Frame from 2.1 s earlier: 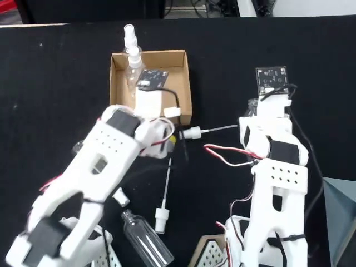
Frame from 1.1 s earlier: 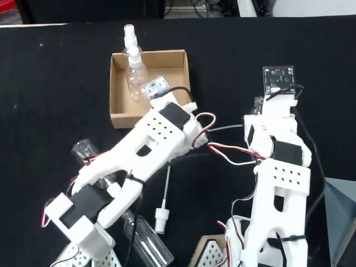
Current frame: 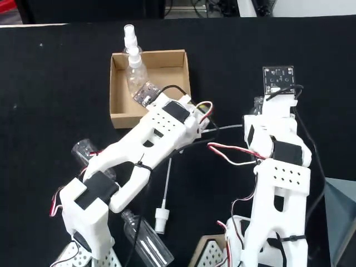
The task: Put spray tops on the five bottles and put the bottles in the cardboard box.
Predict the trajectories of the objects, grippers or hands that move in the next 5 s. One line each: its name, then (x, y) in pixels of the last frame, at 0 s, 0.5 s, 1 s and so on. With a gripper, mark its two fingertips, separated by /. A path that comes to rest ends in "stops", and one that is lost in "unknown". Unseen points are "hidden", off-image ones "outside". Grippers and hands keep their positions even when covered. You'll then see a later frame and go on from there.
white spray top with tube: (204, 131) (204, 131) (204, 133) (203, 140) (202, 140) (192, 153) (176, 169) (165, 166) stops
left gripper: (189, 140)/(203, 112) (189, 141)/(205, 111) (189, 142)/(202, 116) (188, 142)/(194, 129) (187, 142)/(192, 131) (187, 140)/(191, 131) (186, 137)/(189, 132) (184, 137)/(188, 132) (182, 134)/(186, 131) (180, 134)/(185, 134) (178, 137)/(183, 139)

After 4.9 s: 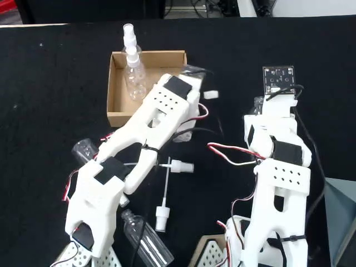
white spray top with tube: (165, 166) (165, 166) (165, 166) (164, 166) (163, 166) (161, 165) (160, 163) (156, 170) (155, 170) (149, 168) (140, 166)
left gripper: (179, 136)/(184, 138) (177, 145)/(182, 150) (178, 155)/(186, 164) (178, 159)/(190, 174) (178, 160)/(191, 174) (176, 160)/(187, 171) (175, 159)/(185, 171) (172, 165)/(179, 177) (170, 166)/(178, 178) (166, 165)/(175, 181) (159, 163)/(171, 184)

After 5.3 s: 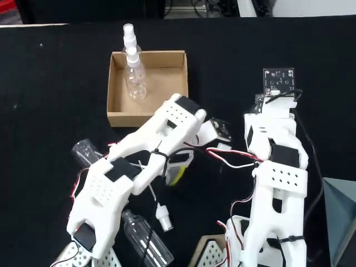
white spray top with tube: (135, 165) (141, 164) (148, 162) (155, 154) (154, 149) (152, 144) (151, 144) (150, 146) (148, 149) (143, 142) (134, 132)
clear plastic bottle: (263, 118) (263, 118) (263, 118) (263, 118) (263, 118) (263, 118) (258, 119) (251, 120) (249, 121) (249, 121) (244, 124)
left gripper: (155, 162)/(169, 186) (159, 160)/(168, 177) (163, 156)/(168, 168) (168, 145)/(175, 155) (168, 136)/(176, 144) (168, 126)/(178, 133) (163, 120)/(175, 125) (156, 115)/(168, 118) (148, 113)/(161, 115) (138, 107)/(151, 104) (120, 100)/(131, 93)
right gripper: (250, 112)/(276, 112) (250, 112)/(276, 112) (250, 112)/(276, 112) (250, 112)/(276, 112) (250, 112)/(276, 112) (250, 112)/(276, 112) (245, 112)/(271, 111) (236, 112)/(263, 109) (234, 113)/(260, 110) (234, 113)/(260, 110) (227, 115)/(255, 110)

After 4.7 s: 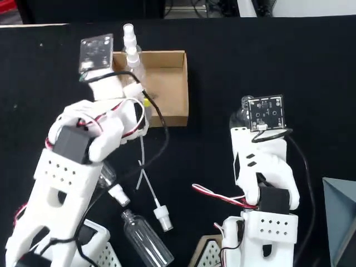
white spray top with tube: (141, 139) (130, 128) (116, 116) (104, 107) (98, 98) (115, 92) (128, 88) (137, 90) (153, 101) (161, 111) (167, 120)
clear plastic bottle: (249, 121) (240, 125) (226, 131) (213, 135) (193, 144) stops
left gripper: (133, 105)/(146, 100) (111, 97)/(121, 88) (85, 91)/(92, 79) (70, 86)/(76, 74) (61, 80)/(67, 68) (78, 72)/(85, 60) (95, 68)/(102, 56) (105, 68)/(113, 57) (127, 75)/(136, 64) (141, 84)/(151, 74) (149, 91)/(160, 83)
right gripper: (234, 113)/(260, 110) (222, 116)/(251, 110) (208, 122)/(236, 113) (194, 129)/(221, 117) (174, 141)/(198, 126) stops

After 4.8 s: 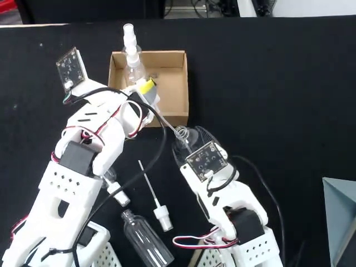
white spray top with tube: (164, 117) (173, 123) (179, 130) (183, 135) (185, 137) (185, 137) (185, 137) (186, 134) (187, 132) (188, 132) (188, 134)
left gripper: (144, 88)/(155, 79) (157, 97)/(169, 89) (167, 104)/(180, 98) (166, 107)/(184, 104) (166, 106)/(186, 104) (151, 93)/(172, 89) (136, 87)/(156, 82) (123, 87)/(143, 81) (125, 92)/(145, 87) (145, 100)/(164, 99) (158, 98)/(177, 101)

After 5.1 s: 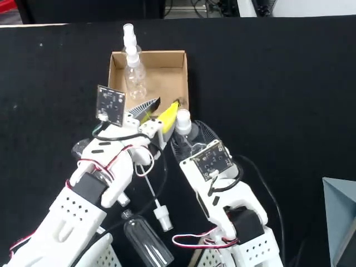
white spray top with tube: (188, 135) (190, 140) (187, 141) (187, 140) (187, 140) (186, 140) (186, 140) (188, 138) (190, 132) (187, 112) (174, 87)
clear plastic bottle: (191, 139) (191, 141) (189, 142) (189, 141) (188, 141) (188, 141) (188, 141) (189, 139) (191, 130) (188, 111) (176, 92)
left gripper: (160, 97)/(179, 101) (167, 103)/(185, 110) (162, 103)/(180, 109) (137, 90)/(154, 92) (105, 86)/(121, 86) (73, 92)/(89, 90) (55, 111)/(69, 106) (49, 120)/(63, 115) (44, 125)/(58, 120) stops
right gripper: (171, 137)/(195, 121) (172, 139)/(195, 122) (171, 141)/(194, 124) (171, 140)/(193, 124) (171, 140)/(193, 124) (171, 140)/(192, 125) (171, 140)/(192, 125) (171, 138)/(194, 122) (172, 130)/(197, 113) (169, 111)/(194, 93) (157, 89)/(183, 74)

